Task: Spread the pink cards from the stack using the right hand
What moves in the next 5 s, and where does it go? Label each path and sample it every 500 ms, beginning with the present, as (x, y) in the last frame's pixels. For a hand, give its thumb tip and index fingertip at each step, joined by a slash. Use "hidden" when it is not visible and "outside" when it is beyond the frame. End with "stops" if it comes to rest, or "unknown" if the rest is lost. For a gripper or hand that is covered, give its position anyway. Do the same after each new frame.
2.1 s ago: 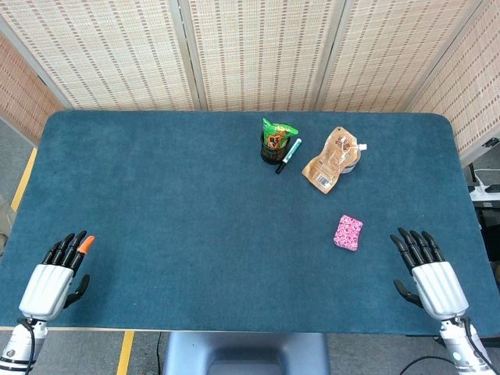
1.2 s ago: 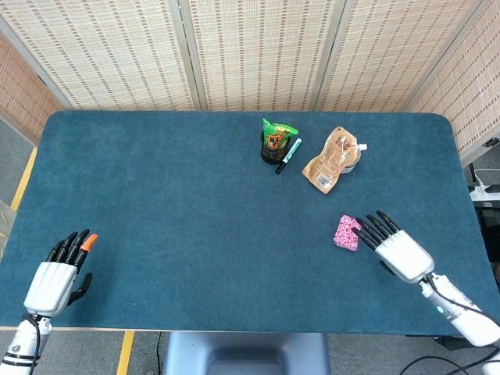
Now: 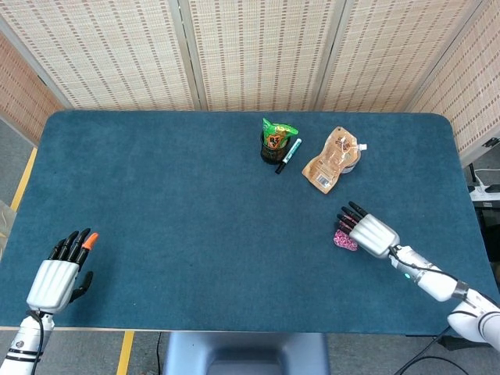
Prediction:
pink patterned card: (348, 233) (348, 233) (348, 233) (347, 233) (348, 234) (345, 233) (331, 238) (315, 245) stops
right robot hand: (349, 238)/(336, 224) (346, 237)/(334, 227) (345, 237)/(334, 226) (345, 237)/(335, 227) (345, 237)/(336, 228) (344, 237)/(333, 227) (330, 242)/(318, 231) (315, 250)/(298, 237) (331, 246)/(308, 228) (355, 241)/(333, 221) (348, 239)/(333, 226)

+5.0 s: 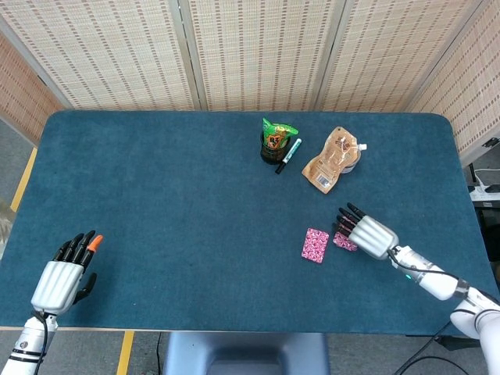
pink patterned card: (348, 233) (348, 233) (347, 233) (347, 234) (347, 234) (347, 234) (346, 234) (345, 234) (341, 242) (345, 270) (344, 275)
right robot hand: (348, 239)/(333, 226) (344, 240)/(331, 232) (344, 239)/(333, 232) (344, 239)/(335, 232) (344, 239)/(335, 232) (344, 238)/(334, 231) (343, 237)/(333, 230) (342, 237)/(332, 229) (338, 248)/(328, 240) (341, 275)/(331, 269) (341, 279)/(328, 271)

